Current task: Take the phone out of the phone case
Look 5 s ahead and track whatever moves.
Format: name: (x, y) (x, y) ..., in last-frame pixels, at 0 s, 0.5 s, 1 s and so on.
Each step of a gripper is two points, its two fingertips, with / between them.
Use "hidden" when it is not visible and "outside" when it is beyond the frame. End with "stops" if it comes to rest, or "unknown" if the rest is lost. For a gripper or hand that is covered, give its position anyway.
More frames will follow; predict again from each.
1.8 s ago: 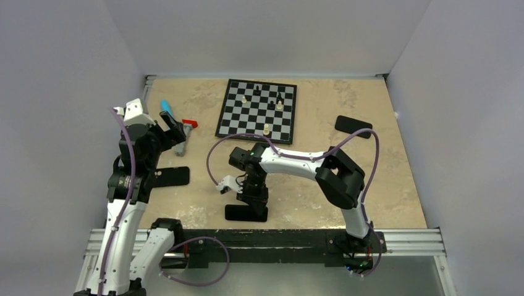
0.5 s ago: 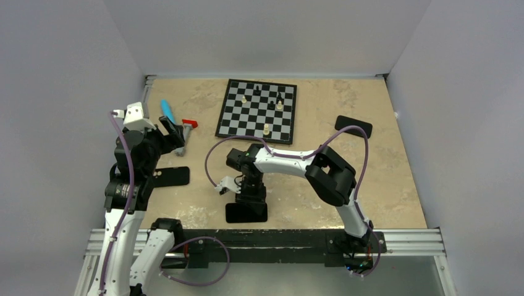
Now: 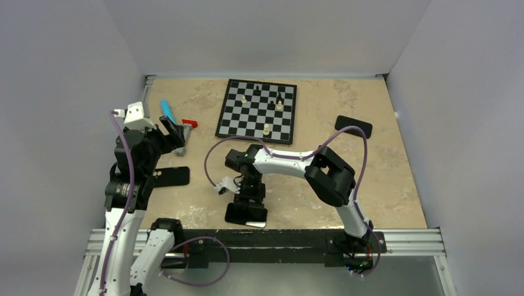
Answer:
black smartphone: (354, 126) (354, 126) (354, 126) (354, 126) (351, 126) (342, 125) (332, 125) (326, 124) (324, 122) (322, 122) (309, 119)
black phone case: (354, 126) (354, 126) (354, 126) (354, 126) (351, 126) (342, 125) (332, 125) (326, 124) (324, 122) (322, 122) (309, 119)
robot's left gripper: (160, 131)/(182, 126) (174, 128)/(195, 125) (207, 103)/(223, 99) (212, 111)/(227, 108) (211, 111)/(225, 107) (211, 110)/(225, 106) (211, 109)/(224, 106) (210, 109)/(224, 105) (211, 109)/(224, 105) (213, 110)/(225, 106) (216, 110)/(227, 107)
robot's right gripper: (259, 216)/(260, 204) (260, 172)/(271, 155) (335, 113)/(352, 122) (366, 118)/(379, 133) (357, 116)/(369, 131) (335, 121)/(350, 132) (331, 114)/(347, 122) (317, 124)/(336, 128) (315, 124)/(333, 125) (316, 127)/(331, 127) (311, 113)/(323, 121)

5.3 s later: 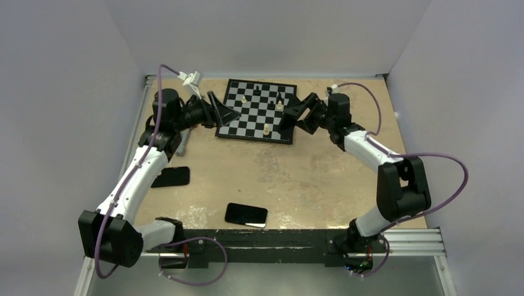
black smartphone: (290, 114) (265, 117) (263, 119) (261, 122) (270, 125) (274, 125) (274, 126) (264, 139) (257, 152) (258, 158) (259, 160)
black phone case: (290, 114) (265, 117) (263, 119) (261, 122) (270, 125) (274, 125) (274, 126) (264, 139) (257, 152) (258, 158) (259, 160)
robot's left gripper: (230, 113)/(240, 114) (247, 125)/(259, 133) (249, 133)/(253, 135) (250, 134)/(251, 135) (260, 137)/(261, 138) (263, 137)/(264, 138) (265, 138)/(265, 139) (236, 143)/(242, 150) (234, 164)/(238, 168) (240, 175)/(241, 177) (242, 180)/(241, 183)
robot's right gripper: (286, 112)/(295, 121) (260, 113)/(268, 123) (250, 115)/(258, 126) (251, 119)/(265, 127) (285, 124)/(299, 118) (280, 129)/(287, 122) (281, 120)/(281, 119) (274, 130)/(274, 130) (263, 144)/(262, 144) (264, 149)/(263, 148) (265, 152)/(264, 152)

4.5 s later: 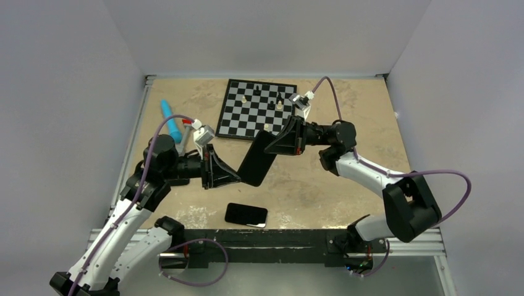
black smartphone: (258, 159) (260, 160) (259, 162) (255, 162) (253, 161) (254, 159) (255, 157) (256, 156) (257, 152) (251, 141) (247, 130)
black phone case: (258, 159) (260, 160) (259, 162) (255, 162) (253, 161) (254, 159) (255, 157) (256, 156) (257, 152) (251, 141) (247, 130)
robot's left gripper: (240, 176)/(241, 178) (242, 180)/(242, 183) (246, 181)/(245, 183) (239, 179)/(240, 190) (239, 179)/(239, 190) (240, 181)/(240, 184) (241, 177)/(241, 181) (241, 178)/(241, 181) (243, 173)/(244, 175) (239, 164)/(243, 173) (238, 153)/(241, 160)
robot's right gripper: (264, 150)/(264, 149) (265, 152)/(264, 152) (264, 148)/(263, 148) (259, 152)/(258, 151) (256, 149)/(255, 148) (257, 148)/(255, 147) (260, 146)/(258, 145) (258, 144)/(257, 144) (260, 140)/(259, 140) (255, 131)/(253, 131) (254, 112)/(253, 112)

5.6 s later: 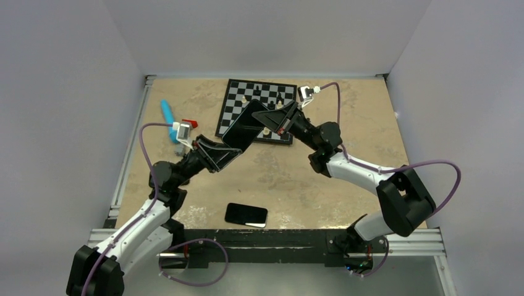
black smartphone: (245, 126) (245, 126) (247, 124) (248, 123) (251, 121) (253, 120) (249, 125) (252, 139) (255, 141) stops
black phone case: (245, 126) (245, 126) (247, 124) (248, 123) (251, 121) (253, 120) (249, 125) (252, 139) (255, 141) stops
robot's left gripper: (240, 146)/(241, 149) (242, 148)/(242, 150) (244, 149)/(244, 150) (245, 147)/(245, 148) (249, 142)/(250, 145) (249, 141)/(250, 143) (244, 147)/(247, 153) (240, 175)/(242, 177) (241, 161)/(244, 160) (239, 155)/(243, 155) (245, 153)/(246, 153)
robot's right gripper: (253, 114)/(252, 114) (253, 114)/(252, 114) (253, 113)/(253, 114) (253, 113)/(252, 114) (257, 108)/(256, 109) (258, 108)/(257, 110) (248, 114)/(247, 115) (253, 127)/(253, 127) (254, 130)/(254, 130) stops

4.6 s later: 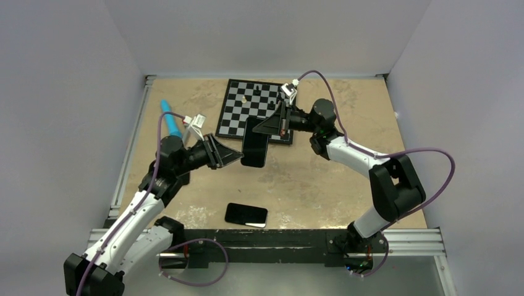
black smartphone: (255, 142) (257, 145) (257, 143) (256, 141) (255, 140) (254, 140) (253, 142) (246, 134) (234, 126) (223, 122) (218, 122)
black phone case: (255, 142) (257, 145) (257, 143) (256, 141) (255, 140) (254, 140) (253, 142) (246, 134) (234, 126) (223, 122) (223, 122)
robot's left gripper: (240, 154)/(243, 154) (245, 154)/(246, 154) (245, 163)/(247, 163) (242, 166)/(245, 167) (247, 163)/(248, 163) (249, 160)/(250, 160) (251, 158)/(252, 158) (250, 151)/(250, 151) (235, 136)/(236, 136) (232, 133)/(231, 132) (230, 133)/(230, 133)
robot's right gripper: (252, 130)/(253, 130) (252, 131)/(252, 131) (251, 127)/(251, 128) (251, 127)/(251, 128) (252, 125)/(252, 125) (250, 127)/(250, 127) (248, 129)/(248, 129) (246, 133)/(247, 133) (256, 137)/(256, 136) (240, 142)/(239, 143) (234, 137)/(235, 138)

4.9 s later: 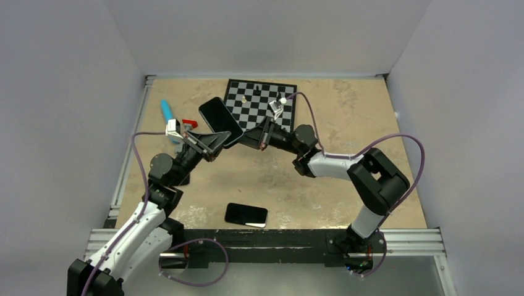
black smartphone: (221, 122) (194, 122) (159, 131) (160, 132) (161, 132) (162, 132) (162, 132) (164, 131) (165, 131) (185, 134) (209, 138)
black phone case: (221, 122) (235, 122) (183, 154) (174, 162) (174, 162) (176, 159) (176, 159) (175, 160) (174, 161) (171, 163) (168, 169)
robot's left gripper: (230, 133)/(230, 132) (206, 137)/(206, 137) (171, 146)/(172, 145) (172, 148)/(173, 148) (172, 148)/(173, 148) (173, 149)/(174, 149) (173, 148)/(174, 148) (175, 148)/(176, 148) (177, 148)/(178, 148) (187, 148)/(188, 148) (222, 149)/(222, 149)
robot's right gripper: (234, 137)/(234, 138) (246, 132)/(247, 132) (198, 155)/(199, 155) (185, 168)/(186, 168) (183, 169)/(184, 168) (181, 170)/(182, 169) (179, 170)/(182, 167) (178, 172)/(185, 164) (179, 166)/(190, 156) (214, 154)/(229, 148) (242, 150)/(246, 151)

